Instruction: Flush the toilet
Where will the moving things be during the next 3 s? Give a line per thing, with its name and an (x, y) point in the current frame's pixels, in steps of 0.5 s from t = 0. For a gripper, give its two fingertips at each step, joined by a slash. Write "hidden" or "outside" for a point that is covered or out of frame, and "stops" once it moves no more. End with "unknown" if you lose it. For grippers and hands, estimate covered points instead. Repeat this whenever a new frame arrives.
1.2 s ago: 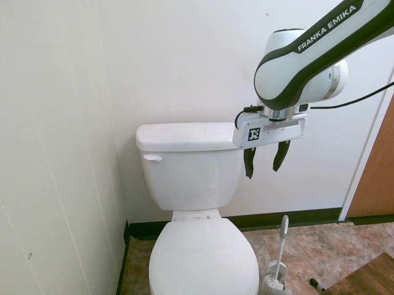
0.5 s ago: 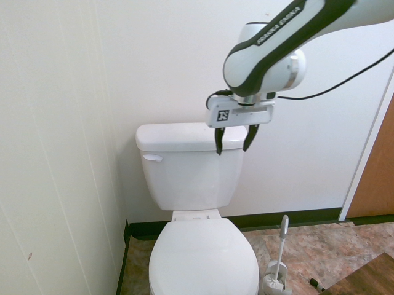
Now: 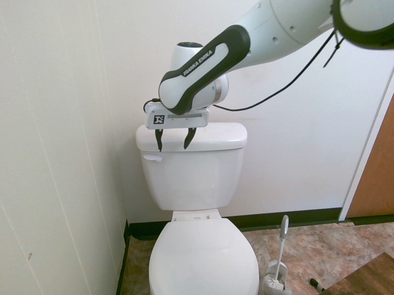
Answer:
robot gripper: (161, 151)/(185, 149) (143, 147)/(167, 147) (143, 148)/(161, 149) (148, 151)/(156, 151) (150, 152)/(152, 152) (150, 159)/(152, 159) (148, 162)/(150, 162)

